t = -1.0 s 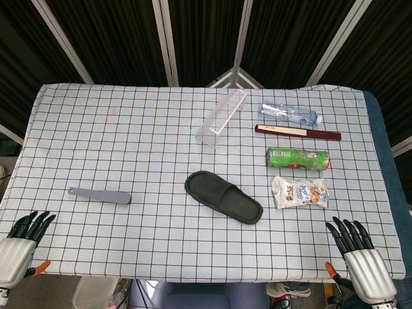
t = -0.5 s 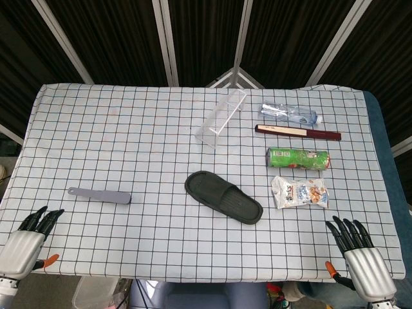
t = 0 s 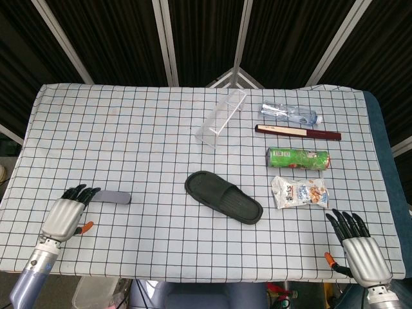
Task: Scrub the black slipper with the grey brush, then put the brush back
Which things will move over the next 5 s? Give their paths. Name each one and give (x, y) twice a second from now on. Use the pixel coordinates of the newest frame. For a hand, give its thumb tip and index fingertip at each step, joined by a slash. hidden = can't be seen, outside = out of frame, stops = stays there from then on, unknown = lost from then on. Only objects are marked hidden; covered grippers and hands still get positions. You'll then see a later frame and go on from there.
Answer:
grey brush: (100, 196) (100, 196) (100, 196) (100, 195) (100, 194) (106, 187) (128, 171) (158, 164) (182, 170) (191, 176) (188, 178)
left robot hand: (92, 223)/(100, 189) (106, 207)/(113, 184) (111, 206)/(117, 186) (115, 205)/(119, 191) (117, 202)/(120, 190) (124, 194)/(126, 181) (145, 179)/(149, 166) (174, 173)/(179, 161) (198, 181)/(203, 168) (207, 187)/(213, 175) (204, 190)/(210, 177)
right robot hand: (326, 253)/(326, 214) (331, 248)/(332, 211) (331, 247)/(332, 209) (332, 247)/(333, 209) (332, 247)/(334, 209) (316, 246)/(314, 210) (276, 243)/(264, 214) (249, 243)/(233, 219) (244, 245)/(230, 223) (243, 248)/(228, 226) (242, 248)/(226, 226)

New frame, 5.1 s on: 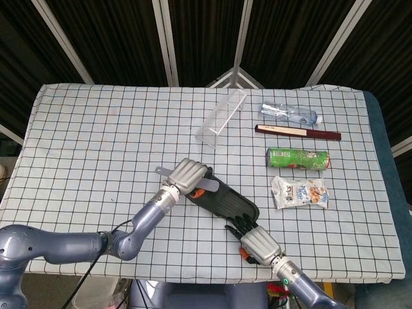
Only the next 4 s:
grey brush: (187, 179) (183, 180) (203, 182) (185, 180) (171, 175) (151, 180) (119, 196) (112, 200) (115, 201)
left robot hand: (203, 191)/(209, 177) (199, 192)/(205, 178) (216, 194)/(223, 183) (200, 192)/(206, 179) (186, 187)/(192, 174) (166, 191)/(172, 178) (135, 205)/(140, 192) (130, 212)/(138, 189) (136, 218)/(147, 179)
right robot hand: (241, 248)/(226, 227) (239, 250)/(224, 229) (239, 249)/(224, 227) (239, 250)/(224, 228) (242, 248)/(226, 226) (264, 236)/(250, 211) (301, 223)/(294, 193) (323, 223)/(320, 192) (324, 223)/(323, 191)

